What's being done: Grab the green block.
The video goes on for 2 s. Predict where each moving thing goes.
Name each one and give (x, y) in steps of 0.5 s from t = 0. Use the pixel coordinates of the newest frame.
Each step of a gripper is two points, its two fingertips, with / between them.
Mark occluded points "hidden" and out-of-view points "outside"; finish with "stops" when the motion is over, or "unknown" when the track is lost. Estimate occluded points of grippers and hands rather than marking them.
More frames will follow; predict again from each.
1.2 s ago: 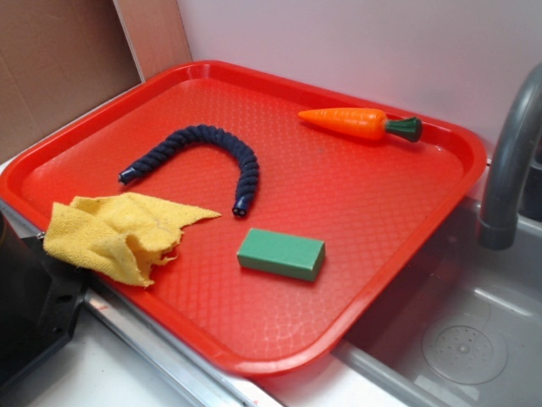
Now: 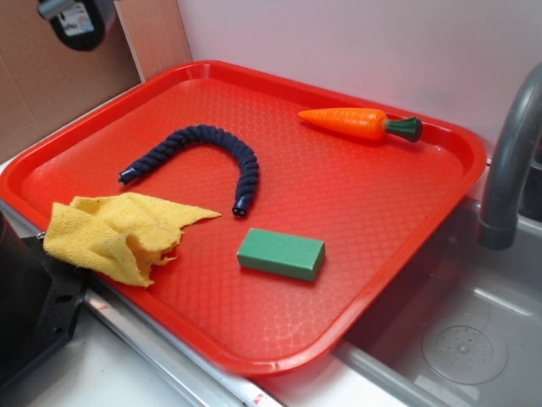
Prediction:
robot's right gripper: (132, 18)/(116, 57) (220, 72)/(197, 121) (263, 146)/(233, 198) (279, 213)/(249, 269) (291, 252)/(265, 309)

